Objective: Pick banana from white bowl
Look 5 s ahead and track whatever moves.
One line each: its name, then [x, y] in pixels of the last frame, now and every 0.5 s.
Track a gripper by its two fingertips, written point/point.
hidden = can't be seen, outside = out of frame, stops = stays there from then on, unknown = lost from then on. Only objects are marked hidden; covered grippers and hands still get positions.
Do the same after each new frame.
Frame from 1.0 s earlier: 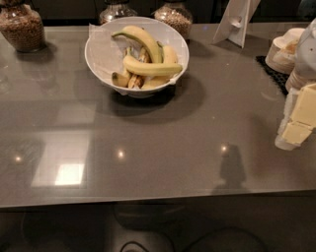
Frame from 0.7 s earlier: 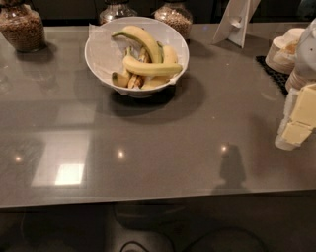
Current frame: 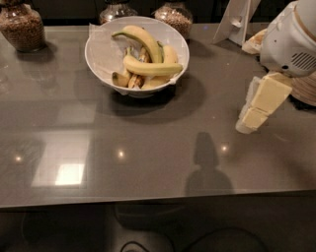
yellow banana: [152, 68] [152, 68] [152, 68] [152, 68] [152, 68] [152, 68] [152, 68] [151, 68] [151, 68] [150, 64] [149, 59]
robot gripper: [245, 131]/[241, 125] [196, 106]/[195, 100] [170, 93]/[170, 85] [155, 86]/[157, 77] [146, 82]/[149, 71] [143, 83]/[147, 68] [144, 87]/[148, 67] [147, 84]/[150, 66] [150, 81]/[152, 64] [150, 76]/[152, 60] [150, 72]/[153, 56]

